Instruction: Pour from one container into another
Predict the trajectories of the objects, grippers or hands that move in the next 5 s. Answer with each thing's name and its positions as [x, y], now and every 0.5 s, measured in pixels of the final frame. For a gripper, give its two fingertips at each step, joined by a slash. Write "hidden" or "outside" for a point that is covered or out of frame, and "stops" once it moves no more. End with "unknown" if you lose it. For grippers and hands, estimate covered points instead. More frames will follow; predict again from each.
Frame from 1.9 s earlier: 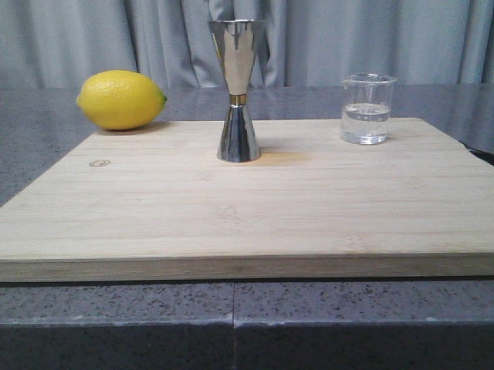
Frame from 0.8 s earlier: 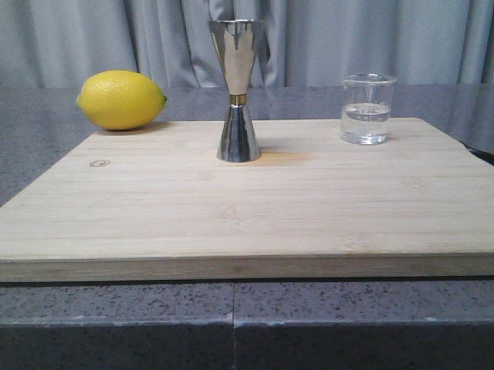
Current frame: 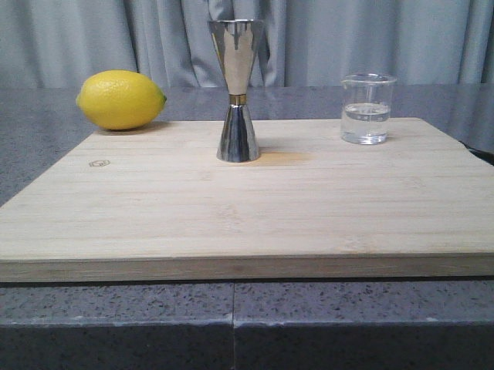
robot's left gripper: outside outside outside outside outside outside [165, 41]/[168, 38] [196, 44]/[198, 45] [231, 87]/[236, 88] [256, 88]/[262, 89] [258, 85]/[261, 85]

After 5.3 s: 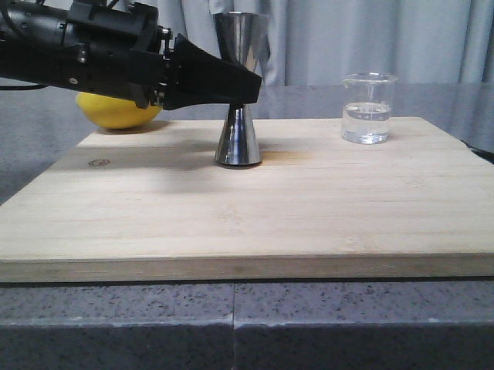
steel double-cone jigger: [239, 89] [239, 78] [240, 64] [241, 57] stops
small clear glass beaker: [367, 109] [367, 109] [367, 109] [367, 109] [367, 109] [367, 109] [367, 109] [367, 109] [368, 96] [369, 74] hidden
robot's left gripper: [257, 89]/[260, 90] [257, 90]/[260, 90] [259, 63]/[261, 63] stops
robot's right gripper: outside outside outside [459, 75]/outside [381, 114]/[427, 106] [346, 106]/[392, 98] [329, 106]/[372, 98] [334, 105]/[367, 99] [335, 106]/[366, 100] [342, 73]/[374, 67] outside

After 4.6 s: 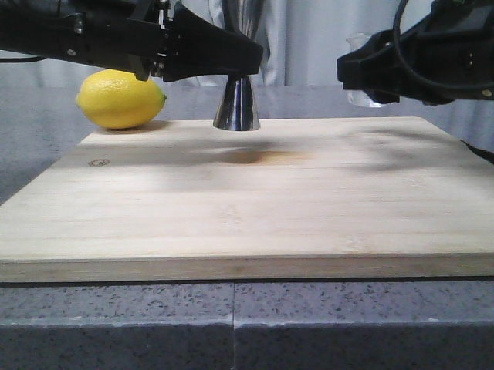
robot's right gripper: [342, 60]/[375, 54] outside outside outside outside outside outside outside outside outside outside

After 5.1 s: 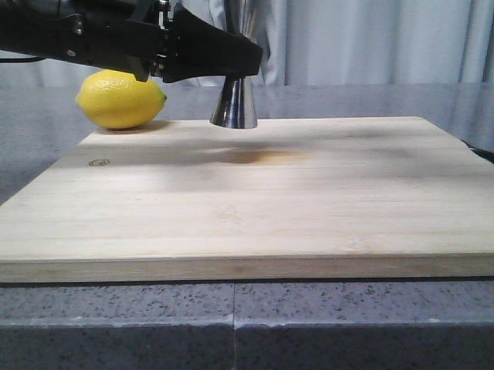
steel double-cone jigger: [240, 54] [240, 55] [249, 55] [252, 56] stops
robot's left gripper: [259, 60]/[261, 61] [259, 61]/[261, 62] [268, 62]/[270, 62] [273, 62]/[275, 63] stops

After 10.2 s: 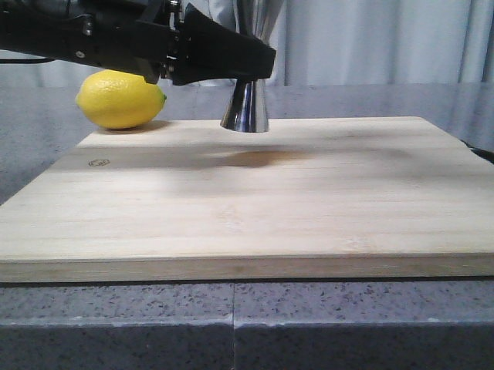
small clear glass beaker: hidden hidden [423, 3] [403, 49] [388, 72] [404, 74] [401, 98] [399, 103] stops
robot's right gripper: outside outside outside [377, 53]/[399, 45] [353, 65]/[373, 55] [385, 75]/[406, 67] [374, 105]/[393, 97] [374, 107]/[394, 98] [368, 109]/[387, 102] [367, 109]/[388, 102] [367, 120]/[390, 111]

